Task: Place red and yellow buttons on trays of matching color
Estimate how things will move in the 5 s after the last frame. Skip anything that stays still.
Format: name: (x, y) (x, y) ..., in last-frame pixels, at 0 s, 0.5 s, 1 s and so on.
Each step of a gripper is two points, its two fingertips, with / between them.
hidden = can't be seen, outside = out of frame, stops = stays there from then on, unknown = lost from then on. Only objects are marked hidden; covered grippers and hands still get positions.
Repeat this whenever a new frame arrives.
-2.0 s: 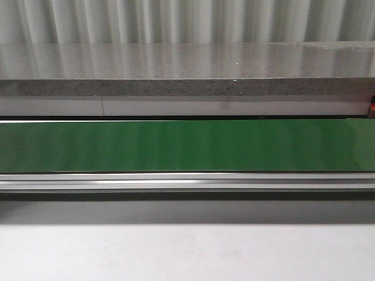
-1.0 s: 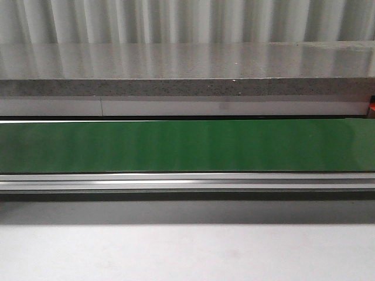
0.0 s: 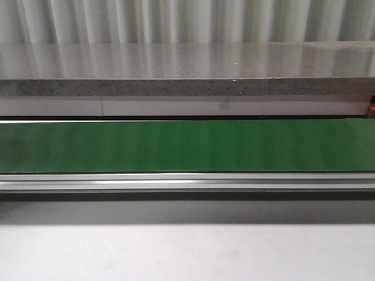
yellow mushroom button: hidden hidden (2, 119) (14, 119) (34, 118) (54, 117) (76, 117) (98, 117) (121, 117) (145, 117) (168, 117)

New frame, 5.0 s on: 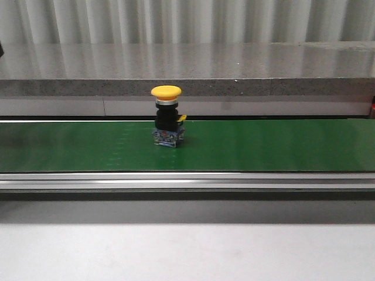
yellow mushroom button: (168, 117) (191, 116) (213, 116) (236, 116) (259, 115) (282, 115) (306, 114) (331, 105) hidden hidden hidden
red mushroom button: hidden hidden (11, 117) (27, 116) (49, 116) (70, 116) (92, 116) (115, 115) (137, 115) (160, 115) (182, 115)
robot's right gripper: outside outside outside outside outside (332, 30)/outside (295, 87)/(335, 84) (315, 98)/(340, 96) outside outside outside

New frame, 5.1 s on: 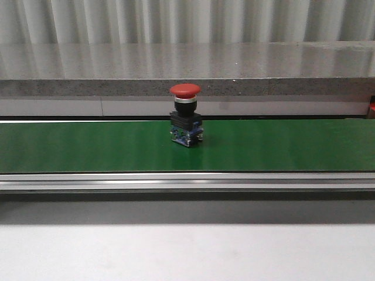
red mushroom button: (186, 115) (211, 115) (235, 115) (259, 114) (283, 114) (306, 114) (332, 105) (368, 60) hidden hidden hidden
robot's right gripper: outside outside outside outside outside (333, 92)/(373, 89) (316, 106)/(337, 104) (356, 53)/outside outside outside outside

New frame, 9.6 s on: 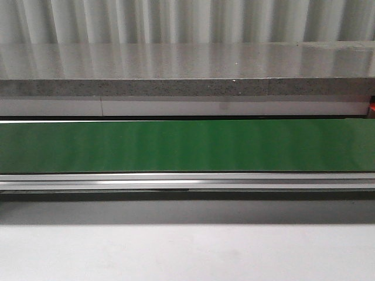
yellow mushroom button: hidden hidden hidden hidden hidden hidden hidden hidden (1, 123) (7, 123) (30, 122)

